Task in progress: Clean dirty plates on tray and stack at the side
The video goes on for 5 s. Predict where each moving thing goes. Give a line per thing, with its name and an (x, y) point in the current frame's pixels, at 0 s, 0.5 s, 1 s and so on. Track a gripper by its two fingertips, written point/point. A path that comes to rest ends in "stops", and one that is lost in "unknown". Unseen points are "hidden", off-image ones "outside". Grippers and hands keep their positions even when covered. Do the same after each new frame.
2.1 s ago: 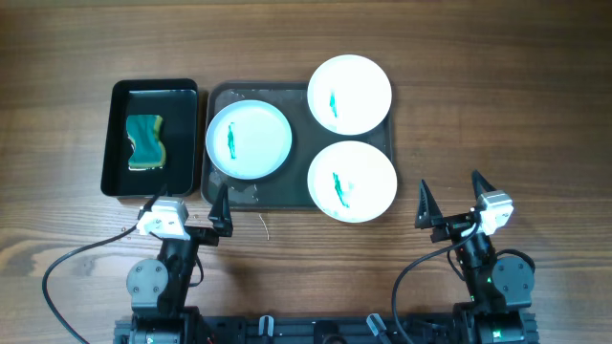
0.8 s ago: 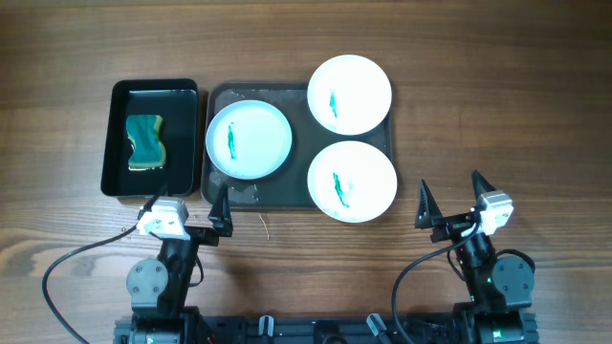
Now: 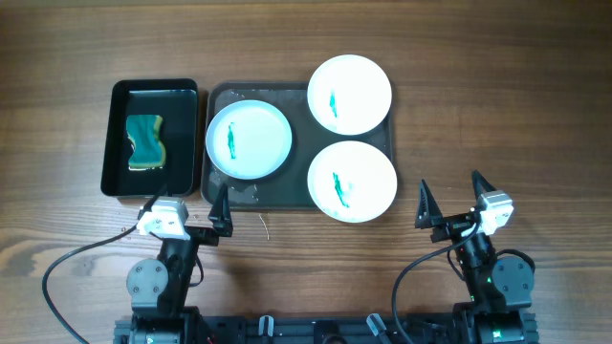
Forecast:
robot's left gripper: (174, 180)/(223, 185) (174, 180)/(223, 185) (179, 175)/(228, 180) (175, 157)/(225, 155) (171, 143)/(223, 140) (174, 153)/(223, 144) (150, 130)/(201, 116) (141, 143)/(189, 124) (133, 138)/(182, 120) (129, 139)/(179, 120) (119, 141)/(170, 122)
robot's right gripper: (423, 181)/(472, 172) (422, 181)/(470, 172) (416, 183)/(464, 169) (417, 163)/(466, 151) (396, 149)/(437, 139) (383, 145)/(416, 144) (374, 134)/(404, 137) (332, 120)/(360, 124) (313, 125)/(337, 129) (293, 123)/(313, 124) (278, 133)/(294, 132)

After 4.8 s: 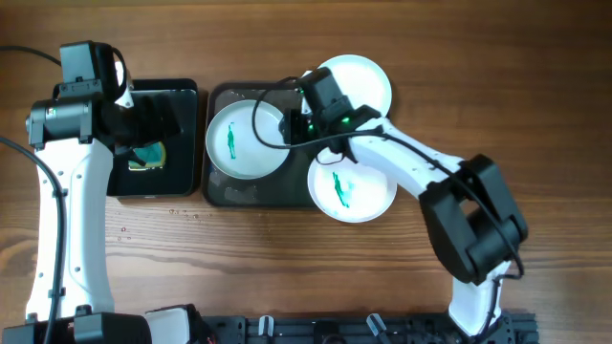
green and yellow sponge: (145, 143) (145, 143) (145, 143) (145, 143) (145, 143) (145, 143) (145, 144) (158, 126) (203, 128) (238, 136) (244, 137)
light blue plate: (249, 140) (249, 140) (250, 141) (251, 142) (251, 143) (251, 143) (251, 143) (248, 148) (256, 142) (263, 137) (265, 137)
robot's left gripper: (122, 140)/(173, 121) (118, 141)/(169, 122) (123, 135)/(172, 121) (126, 131)/(154, 124) (137, 143)/(155, 138) (140, 142)/(152, 139) (149, 144)/(149, 144) (160, 127)/(160, 127) (212, 120)/(212, 120) (237, 136)/(238, 136) (263, 144)/(263, 144)
robot's right gripper: (280, 126)/(298, 126) (283, 134)/(293, 133) (289, 134)/(289, 134) (290, 135)/(290, 135) (290, 135)/(290, 135) (290, 135)/(290, 135) (290, 135)/(290, 135) (286, 138)/(286, 138) (300, 138)/(301, 138) (302, 138)/(303, 138) (306, 136)/(307, 136)

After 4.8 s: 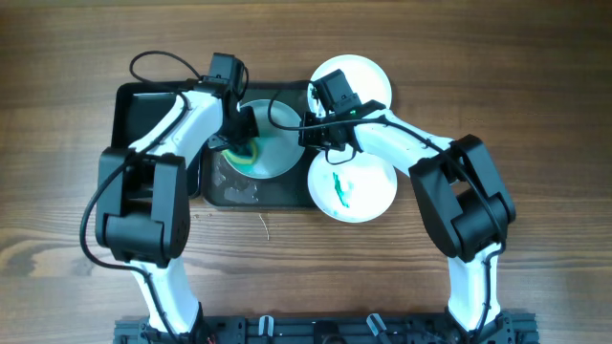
green and yellow sponge: (242, 140) (247, 133) (252, 125) (251, 136) (254, 128) (245, 129) (235, 130) (226, 131) (207, 125) (192, 120) (192, 120)
robot's left gripper: (246, 141)/(246, 141) (277, 145)/(277, 145) (248, 124)/(248, 124) (274, 142)/(274, 142) (245, 128)/(245, 128) (268, 149)/(268, 148) (262, 126)/(262, 126) (222, 124)/(222, 124) (191, 117)/(191, 117) stops
robot's right gripper: (303, 138)/(303, 138) (307, 136)/(307, 136) (306, 136)/(306, 136) (305, 138)/(305, 138) (305, 137)/(305, 137) (304, 139)/(305, 139) (304, 139)/(304, 139) (305, 140)/(305, 140) (313, 123)/(313, 123) (311, 119)/(311, 119) (310, 94)/(310, 94)

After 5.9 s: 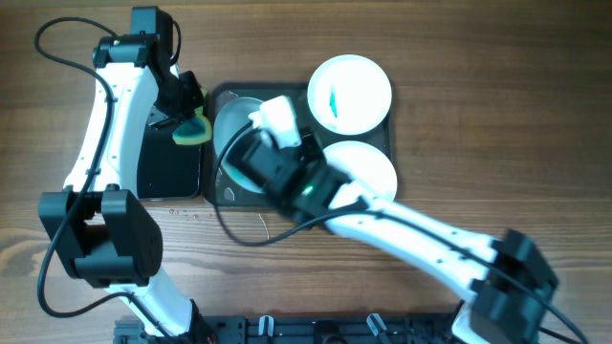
green and yellow sponge: (192, 120) (200, 118) (208, 116) (213, 114) (216, 114) (220, 114) (220, 114) (220, 114) (220, 114) (220, 114) (228, 120)
light blue plate: (249, 144) (347, 134) (446, 123) (439, 131) stops
white plate: (352, 182) (352, 182) (352, 182) (352, 182) (352, 182) (352, 182) (352, 182) (341, 182) (315, 182) (288, 162) (279, 151)
robot's left gripper: (189, 115)/(190, 115) (190, 115)/(191, 115) (205, 110)/(205, 110) (211, 109)/(211, 109) (215, 109)/(215, 109) (218, 109)/(218, 109) (218, 109)/(218, 109) (218, 109)/(218, 109) (218, 109)/(218, 109) (218, 109)/(218, 109) (225, 113)/(226, 113)
robot's right gripper: (292, 129)/(293, 129) (423, 101)/(424, 101) (482, 144)/(483, 145) (471, 154)/(474, 157) (457, 156)/(471, 165) (402, 179)/(414, 181) (396, 182)/(401, 184) (384, 186)/(384, 186) (362, 185)/(363, 186) (323, 164)/(324, 164) (314, 155)/(325, 159)

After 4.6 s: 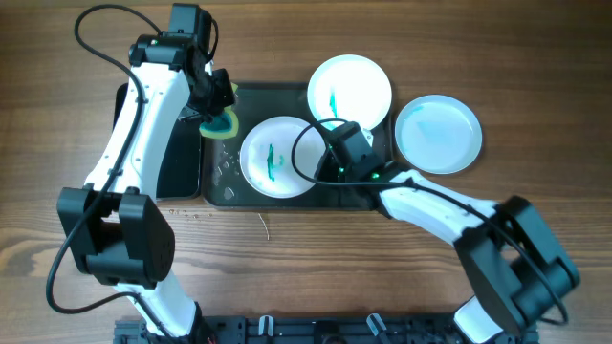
green and yellow sponge: (220, 114) (230, 121) (237, 128) (241, 131) (244, 135) (250, 147) (257, 154) (265, 160) (273, 165) (264, 165) (255, 165)
white plate: (283, 157) (278, 150) (276, 146) (274, 142) (272, 142) (272, 145) (271, 150) (270, 156) (269, 161) (263, 164) (257, 166)
robot's left gripper: (218, 109)/(218, 109) (230, 117)/(230, 117) (239, 128)/(240, 128) (240, 126)/(240, 126) (240, 130)/(241, 130) (252, 145)/(252, 145) (273, 143)/(273, 143) (261, 152)/(261, 152) (282, 163)/(282, 163) (282, 158)/(282, 158) (248, 162)/(248, 162)
robot's right gripper: (324, 167)/(324, 167) (318, 152)/(328, 156) (310, 149)/(318, 151) (311, 136)/(316, 137) (313, 145)/(313, 145) (311, 151)/(311, 151) (315, 151)/(315, 151) (308, 160)/(308, 160) (307, 165)/(307, 165) (305, 165)/(305, 165) (299, 170)/(299, 170)

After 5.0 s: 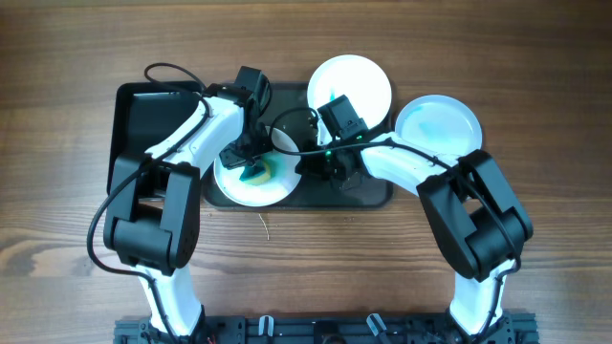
green and yellow sponge: (255, 165) (252, 169) (249, 159) (260, 167) (259, 155) (259, 161) (270, 159) (254, 147) (217, 141) (226, 139) (241, 137)
white plate: (257, 166) (264, 165) (269, 159) (269, 160) (270, 157) (271, 159) (271, 158) (277, 158) (287, 161) (299, 153) (314, 137)
robot's left gripper: (248, 162)/(248, 162) (254, 166)/(254, 166) (246, 153)/(246, 153) (256, 164)/(256, 164) (279, 146)/(279, 146) (238, 157)/(238, 157) (285, 157)/(286, 157) (241, 142)/(241, 142) (214, 133)/(214, 133) (224, 132)/(224, 132) (240, 131)/(240, 131)
robot's right gripper: (299, 170)/(299, 170) (306, 165)/(306, 165) (309, 163)/(310, 163) (309, 163)/(310, 163) (311, 162)/(312, 162) (310, 162)/(311, 162) (311, 162)/(311, 162) (311, 162)/(311, 162) (328, 166)/(329, 167) (346, 152)/(346, 152) (365, 135)/(365, 135)

